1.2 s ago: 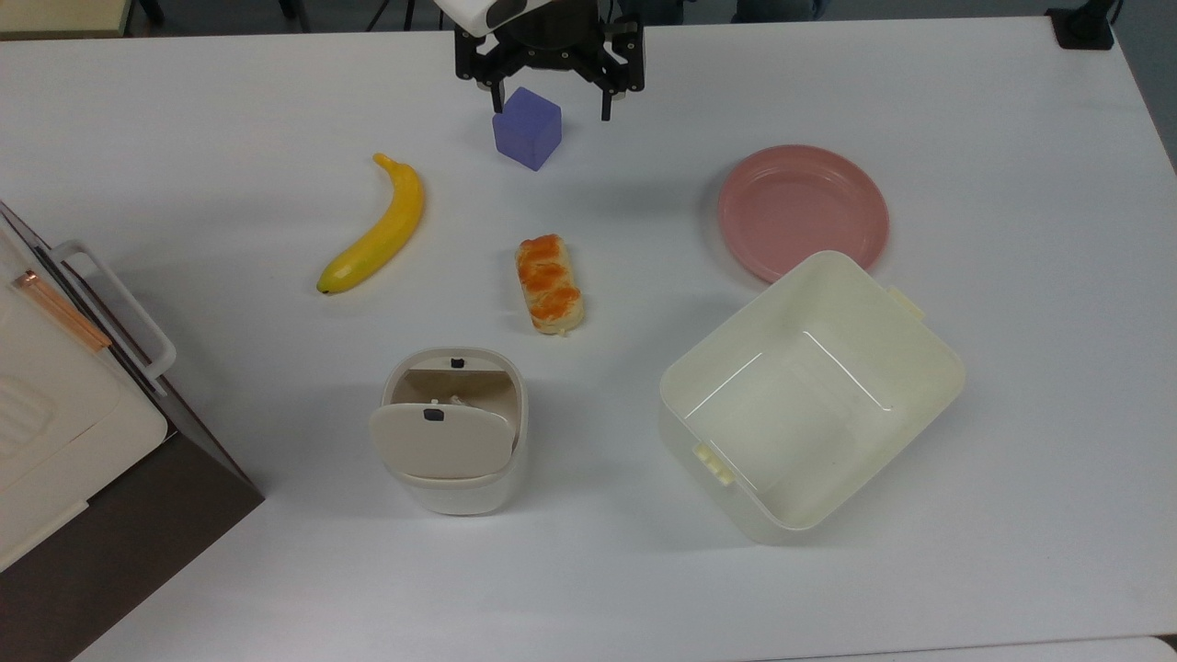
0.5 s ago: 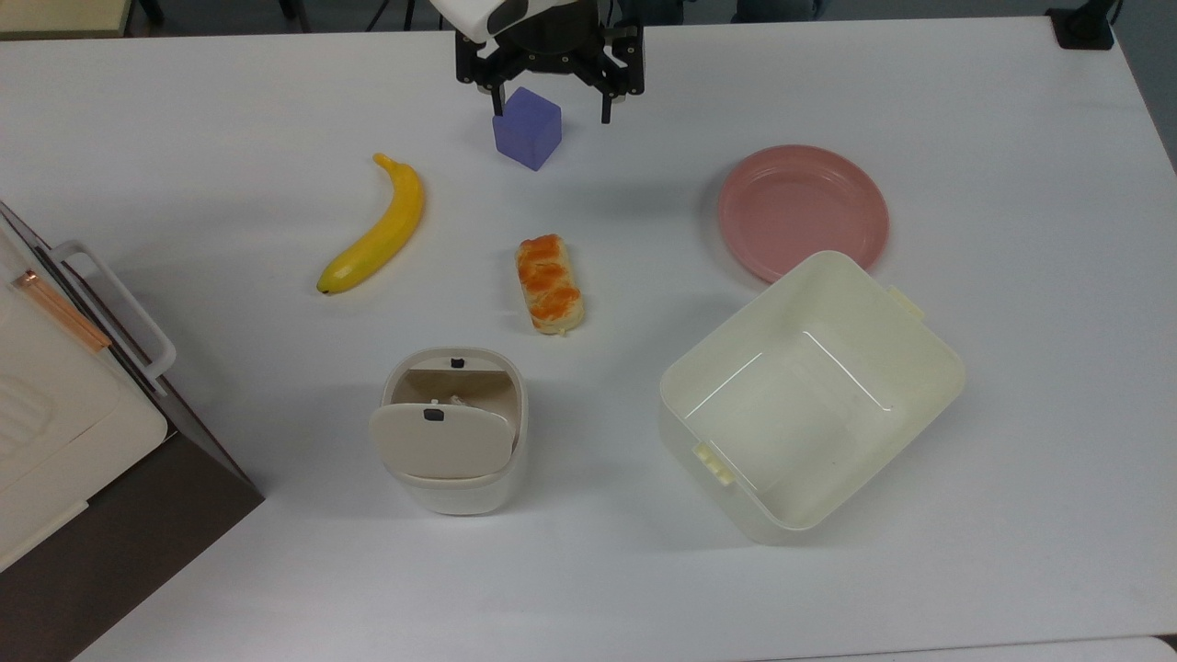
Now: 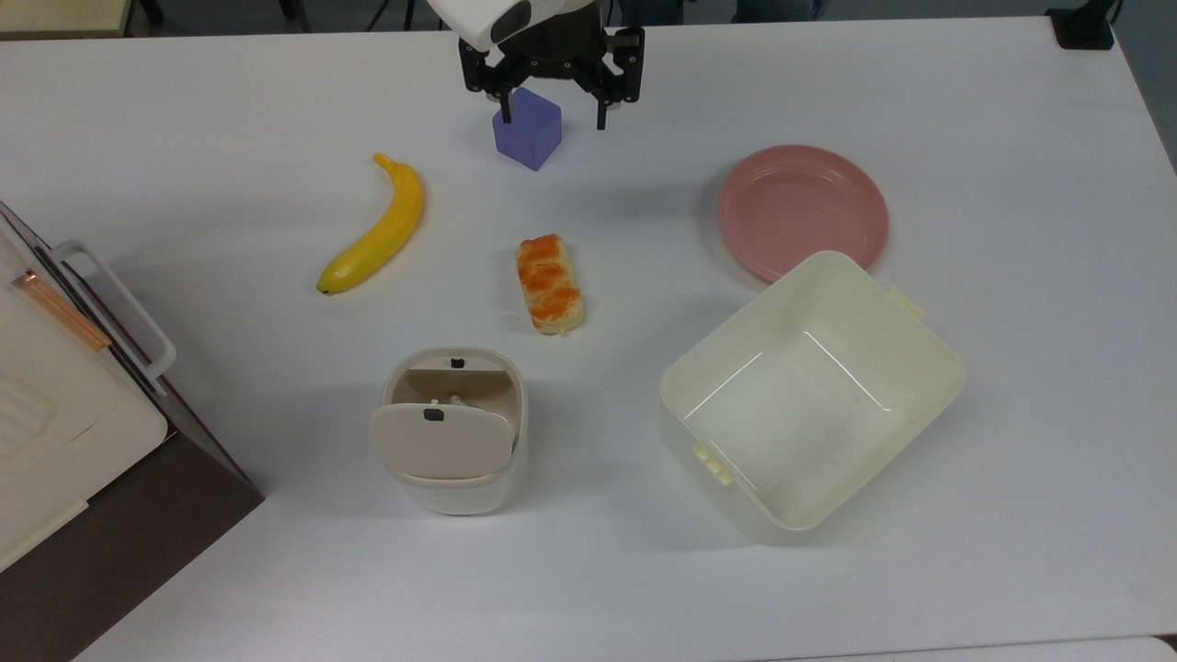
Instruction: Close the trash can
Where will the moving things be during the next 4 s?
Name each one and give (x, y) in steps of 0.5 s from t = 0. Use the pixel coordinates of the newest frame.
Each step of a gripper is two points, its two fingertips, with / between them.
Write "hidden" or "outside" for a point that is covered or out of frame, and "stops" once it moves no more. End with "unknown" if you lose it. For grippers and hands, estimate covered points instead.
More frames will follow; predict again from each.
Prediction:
beige trash can lid: (443, 441) (443, 441) (443, 441) (443, 441) (442, 441) (445, 424) (451, 415) stops
gripper: (513, 117)/(599, 123) (546, 131)/(567, 132) (524, 244)/(524, 244) (426, 337)/(427, 337) (410, 414)/(411, 414) (430, 398)/(431, 398) (471, 394)/(472, 394) (473, 394)/(474, 394) (492, 267)/(501, 267)

